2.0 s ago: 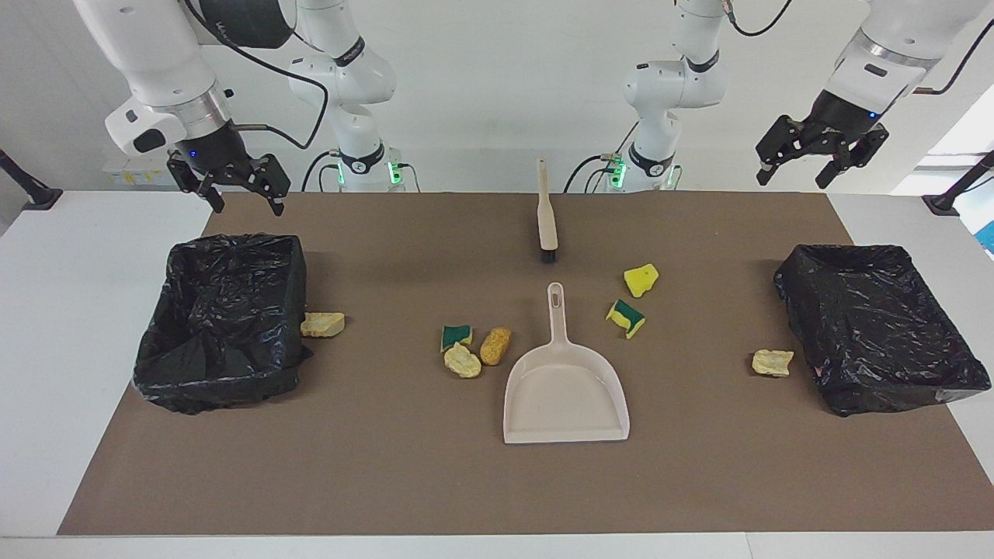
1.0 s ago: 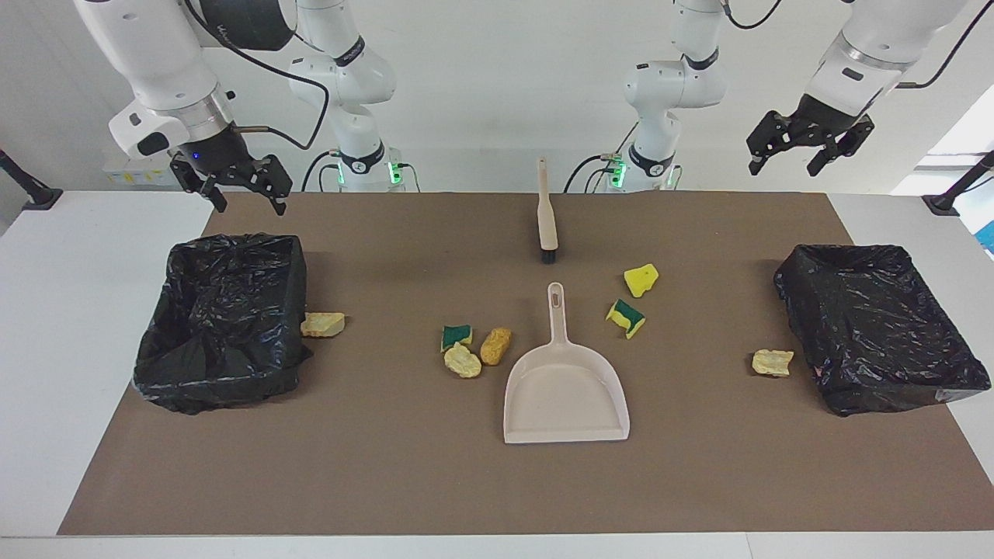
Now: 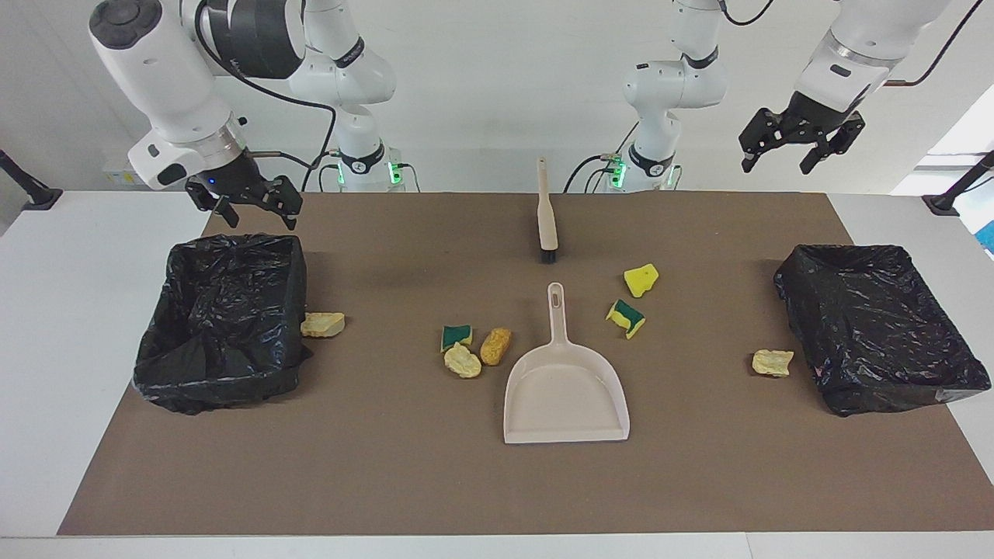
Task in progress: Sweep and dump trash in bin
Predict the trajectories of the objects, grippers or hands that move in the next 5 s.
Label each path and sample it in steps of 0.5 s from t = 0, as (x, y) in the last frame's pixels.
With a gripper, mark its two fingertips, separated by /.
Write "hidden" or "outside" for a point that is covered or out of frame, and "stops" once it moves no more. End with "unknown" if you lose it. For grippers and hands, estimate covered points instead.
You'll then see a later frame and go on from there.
robot's left gripper: (748, 169)/(802, 170) (748, 169)/(802, 170) (750, 170)/(805, 170) (743, 170)/(797, 170) (718, 178)/(771, 180) (631, 173)/(677, 178) (561, 166)/(601, 170) (528, 171)/(562, 175) (524, 179)/(557, 182) (536, 184)/(546, 185) (572, 199)/(583, 198)
robot's right gripper: (237, 223)/(291, 226) (275, 255)/(328, 254) (333, 298)/(385, 294) (423, 322)/(473, 318) (464, 328)/(512, 327) (469, 327)/(517, 328) (465, 327)/(512, 329) (454, 330)/(500, 332) stops

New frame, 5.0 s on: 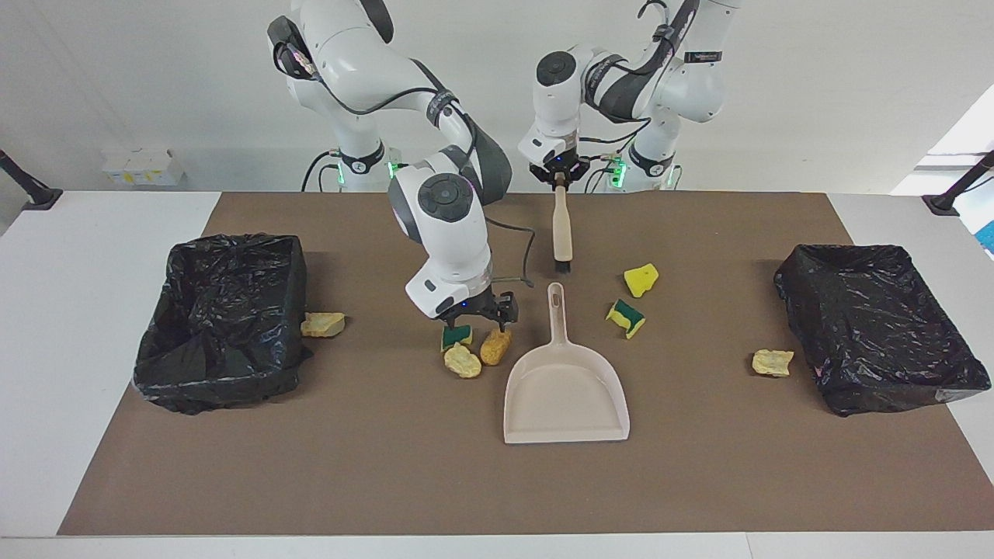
beige dustpan: (565, 385) (565, 385) (565, 385) (564, 386) (558, 391) (544, 398) (536, 392) (541, 372) (538, 339) (542, 334) (544, 332)
beige hand brush with black bristles: (562, 227) (677, 295) (773, 345) (809, 352) (755, 339) (691, 319) (688, 293) (696, 276) (678, 274) (638, 287) (615, 284)
yellow sponge piece: (640, 279) (640, 279) (640, 279) (640, 279) (640, 279) (640, 279) (640, 279) (640, 279) (636, 280) (606, 284) (586, 283)
green and yellow sponge piece: (626, 318) (626, 318) (626, 318) (626, 318) (626, 318) (616, 315) (612, 314) (612, 314) (611, 314) (605, 315) (589, 315)
pale yellow crumpled scrap: (772, 362) (772, 362) (772, 362) (766, 360) (727, 343) (665, 328) (649, 326) (649, 326) (648, 327) (635, 334) (609, 337)
robot's left gripper: (573, 200)/(584, 199) (663, 247)/(676, 246) (753, 291)/(767, 290) (789, 305)/(804, 303) (756, 290)/(769, 289) (675, 268)/(688, 269) (676, 234)/(689, 233) (663, 227)/(673, 222) (641, 241)/(651, 237) (609, 248)/(620, 246) (571, 235)/(581, 236)
robot's right gripper: (454, 327)/(500, 329) (490, 317)/(536, 314) (527, 308)/(571, 306) (530, 319)/(559, 317) (533, 321)/(555, 320) (512, 334)/(527, 332) (483, 330)/(496, 324) (482, 330)/(488, 318) (471, 330)/(472, 317) stops

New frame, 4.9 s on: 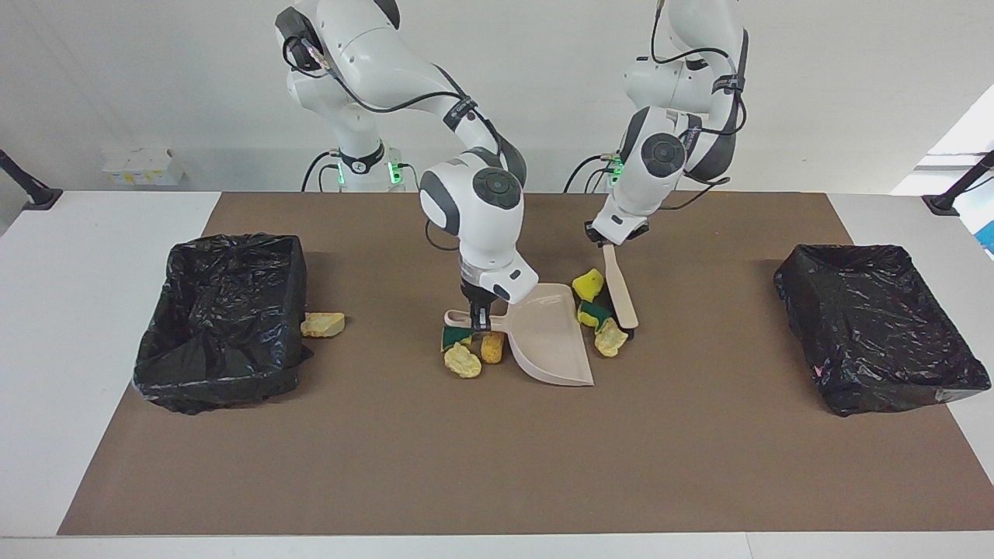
beige dustpan: (544, 332) (544, 332) (542, 332) (534, 331) (525, 320) (525, 320) (525, 320) (525, 320) (525, 320) (533, 316) (537, 317)
beige hand brush with black bristles: (618, 284) (592, 279) (598, 267) (621, 255) (607, 236) (581, 259) (562, 276) (559, 276) (555, 272) (628, 317) (604, 315)
yellow sponge piece: (589, 284) (570, 278) (575, 273) (582, 272) (582, 272) (572, 287) (553, 319) (545, 320) (536, 320) (551, 320) (536, 318)
green and yellow sponge piece: (593, 315) (563, 311) (545, 309) (536, 307) (525, 297) (525, 297) (525, 297) (525, 297) (525, 297) (536, 291) (541, 292)
pale yellow crumpled scrap: (610, 337) (602, 340) (596, 342) (595, 342) (595, 342) (595, 342) (595, 342) (595, 342) (595, 342) (596, 342) (568, 335)
robot's left gripper: (574, 236)/(585, 237) (558, 232)/(570, 233) (575, 221)/(585, 218) (582, 219)/(591, 212) (568, 204)/(576, 198) (545, 227)/(553, 221) (530, 239)/(540, 236) (533, 231)/(544, 230) (584, 253)/(595, 252) (632, 282)/(644, 283) (611, 274)/(622, 277)
robot's right gripper: (476, 335)/(475, 322) (475, 335)/(474, 323) (474, 335)/(473, 322) (464, 332)/(464, 319) (455, 328)/(453, 316) (455, 327)/(453, 315) (456, 328)/(453, 316) (456, 328)/(454, 316) (460, 325)/(458, 313) (468, 309)/(468, 298) (470, 312)/(470, 300)

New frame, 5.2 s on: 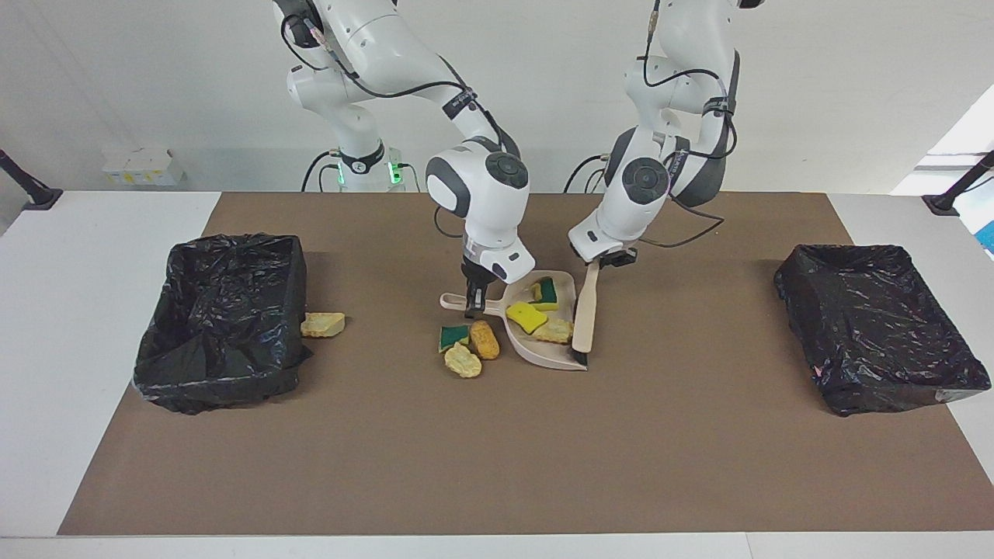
beige dustpan: (539, 318) (539, 318) (536, 325) (517, 327) (431, 313) (279, 289) (212, 280) (169, 279) (155, 275) stops
beige hand brush with black bristles: (586, 311) (578, 306) (590, 297) (602, 272) (567, 230) (540, 209) (536, 207) stops
yellow sponge piece: (527, 317) (525, 314) (523, 320) (506, 320) (420, 307) (268, 281) (204, 273) (171, 273) (184, 284) (209, 305) (212, 311)
green and yellow sponge piece: (544, 293) (545, 293) (542, 300) (529, 301) (447, 285) (305, 262) (242, 256) (205, 257) (202, 258) (203, 263) (205, 266)
pale yellow crumpled scrap: (553, 331) (547, 328) (547, 334) (530, 335) (447, 324) (294, 298) (231, 291) (202, 296) (218, 317) (225, 345) (224, 345)
robot's left gripper: (586, 263)/(597, 266) (580, 258)/(592, 259) (593, 226)/(605, 227) (572, 194)/(583, 193) (542, 180)/(553, 180) (532, 173)/(542, 173) (529, 174)/(541, 173) (515, 187)/(551, 185) (552, 200)/(596, 201) (595, 182)/(643, 183) (648, 175)/(699, 177)
robot's right gripper: (470, 318)/(470, 306) (469, 319)/(470, 307) (446, 320)/(448, 309) (386, 309)/(389, 296) (292, 311)/(296, 296) (190, 291)/(195, 276) (92, 273)/(99, 259) (61, 258)/(67, 243) (53, 246)/(58, 230) (43, 242)/(47, 226) (40, 240)/(44, 224)

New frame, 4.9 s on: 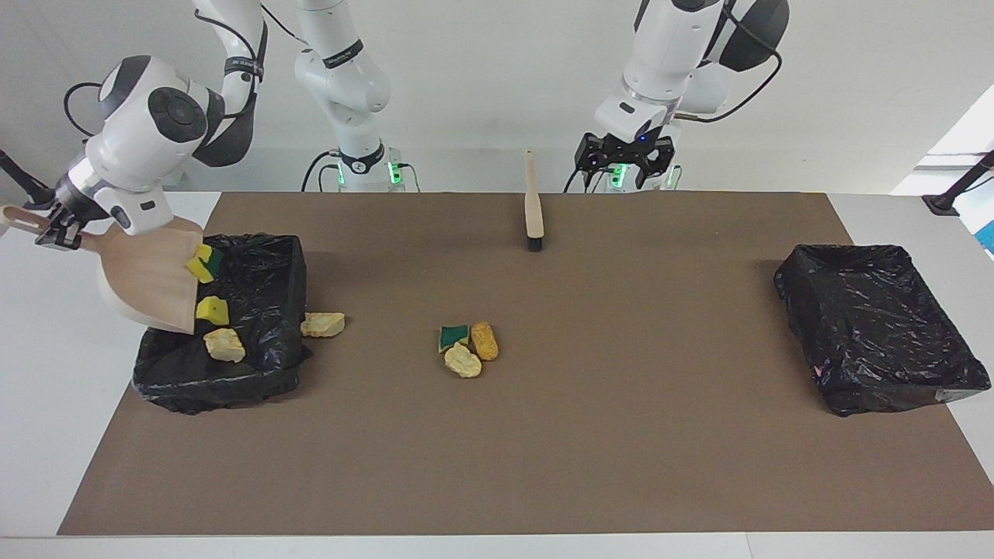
beige dustpan: (148, 272) (152, 270) (213, 282) (275, 305) (357, 325) (429, 328) (487, 325) (555, 338) (561, 344) stops
green and yellow sponge piece: (203, 264) (218, 280) hidden hidden (221, 283) stops
robot's left gripper: (642, 174)/(693, 177) (703, 177)/(757, 180) (732, 175)/(788, 176) (741, 173)/(799, 176) (740, 173)/(798, 176) (745, 174)/(803, 177) (744, 174)/(802, 177) (744, 173)/(801, 177) (737, 172)/(795, 177) (731, 174)/(789, 179) (719, 173)/(777, 179)
robot's right gripper: (42, 242)/(45, 226) (61, 244)/(66, 229) (116, 261)/(123, 248) (192, 269)/(206, 258) (302, 261)/(318, 254) (414, 259)/(429, 256) (505, 261)/(520, 260) (543, 280)/(557, 279) (525, 286)/(561, 286) (502, 258)/(546, 260) (506, 201)/(546, 204)

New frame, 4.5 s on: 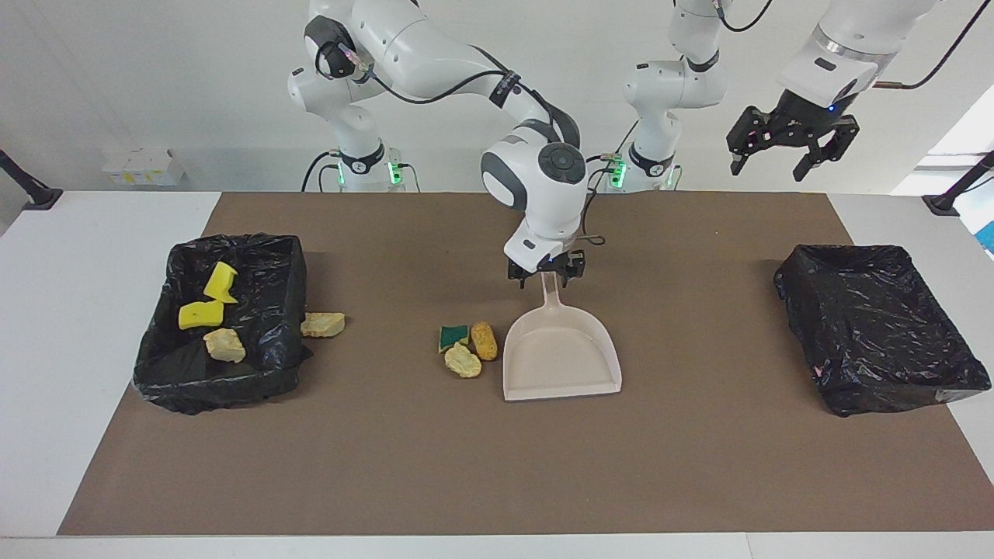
beige dustpan: (561, 346) (561, 346) (561, 346) (561, 346) (561, 346) (559, 347) (554, 348) (561, 356) (584, 364) (593, 354) (588, 340)
beige hand brush with black bristles: hidden hidden (533, 206) (532, 205) (525, 203) (498, 212) (463, 233) (395, 270) (322, 293) (332, 300) (387, 291)
pale yellow crumpled scrap: (323, 325) (323, 325) (323, 325) (323, 325) (323, 325) (323, 325) (323, 325) (323, 325) (324, 324) (340, 322) (399, 312)
robot's left gripper: (731, 174)/(789, 179) (718, 173)/(777, 180) (634, 220)/(687, 226) (555, 258)/(599, 261) (531, 279)/(570, 281) (534, 287)/(568, 289) (547, 298)/(563, 299) (571, 307)/(586, 310) (607, 312)/(620, 319) (631, 311)/(641, 321) (630, 304)/(637, 315)
robot's right gripper: (502, 257)/(546, 260) (506, 200)/(545, 203) (506, 167)/(540, 169) (512, 175)/(542, 177) (521, 177)/(531, 178) (506, 173)/(516, 175) (479, 190)/(489, 194) (387, 231)/(398, 235) (313, 252)/(324, 255) (320, 258)/(332, 259) (379, 253)/(390, 252)

